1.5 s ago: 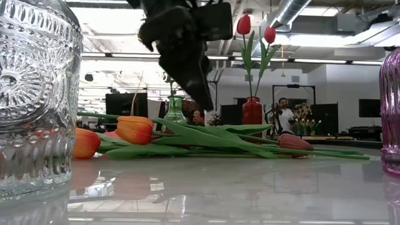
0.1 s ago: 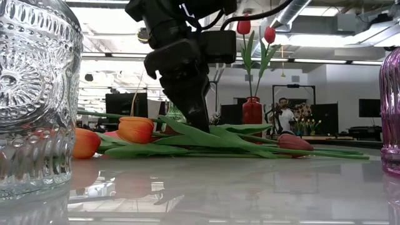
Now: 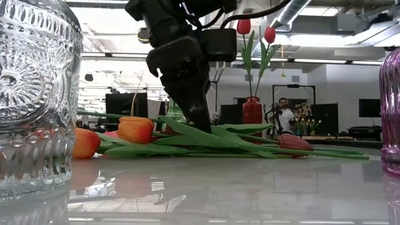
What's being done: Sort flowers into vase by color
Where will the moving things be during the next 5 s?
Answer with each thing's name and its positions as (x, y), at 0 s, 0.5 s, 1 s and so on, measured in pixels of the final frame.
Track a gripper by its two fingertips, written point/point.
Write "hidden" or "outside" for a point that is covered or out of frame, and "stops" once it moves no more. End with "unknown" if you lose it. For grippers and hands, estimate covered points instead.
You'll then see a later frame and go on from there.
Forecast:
dark red tulip: (222, 133) (224, 106) (226, 80) (229, 54) (188, 27) (143, 11) hidden hidden hidden hidden hidden
robot's left gripper: (209, 134)/(208, 134) (209, 131)/(209, 131) (219, 102)/(219, 102) (221, 52)/(221, 52) (196, 30)/(196, 30) outside outside outside outside outside outside

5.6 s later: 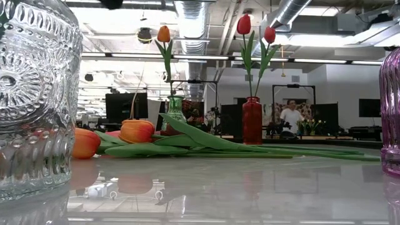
pink tulip: (170, 139) (170, 139) (170, 139) (170, 139) (170, 139) (170, 139) (170, 139) (182, 126) (205, 94) (217, 67) (223, 51)
robot's left gripper: outside (141, 48)/(139, 40) (149, 98)/(147, 92) (149, 129)/(147, 127) (144, 141)/(141, 141) (140, 148)/(136, 149) (137, 152)/(135, 153) (145, 139)/(145, 139) (180, 100)/(180, 100) (203, 69)/(203, 69) (210, 54)/(210, 53)
robot's right gripper: outside outside outside outside outside outside outside outside outside outside (295, 8)/(289, 2)

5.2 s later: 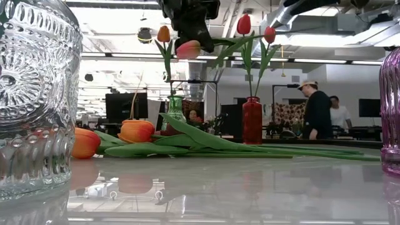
pink tulip: (226, 45) (241, 22) (253, 5) (258, 2) (258, 2) (258, 1) (261, 1) (265, 1) (286, 1) (310, 3) (341, 10)
robot's left gripper: (212, 50)/(212, 50) (230, 26)/(230, 25) outside outside outside outside outside outside outside outside outside
robot's right gripper: (291, 14)/(285, 6) (287, 12)/(282, 2) (282, 4)/outside (281, 3)/outside outside (268, 6)/outside (266, 4)/outside (266, 3)/outside outside outside outside

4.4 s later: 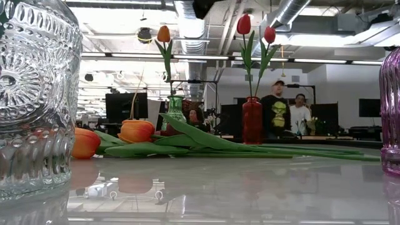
pink tulip: (303, 1) (335, 9) (350, 11) (350, 10) (381, 14) hidden hidden hidden hidden hidden hidden
robot's left gripper: outside outside (181, 7)/outside (166, 29)/(165, 19) (164, 27)/(163, 17) (163, 23)/(161, 12) (163, 17)/(160, 6) stops

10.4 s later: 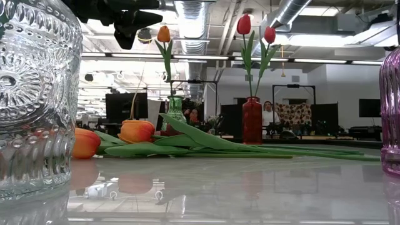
robot's left gripper: (163, 17)/(160, 6) (163, 17)/(160, 6) (163, 17)/(160, 6) (163, 19)/(161, 8) (163, 21)/(161, 10) (162, 23)/(160, 12) (162, 23)/(160, 12) (168, 53)/(166, 42) (149, 90)/(145, 80) (93, 116)/(85, 109) (87, 136)/(77, 133)
robot's right gripper: outside outside outside outside outside (313, 14)/(315, 22) (315, 24)/(317, 30) (310, 30)/(312, 36) (307, 37)/(309, 42) (308, 40)/(308, 45) (308, 40)/(308, 46)

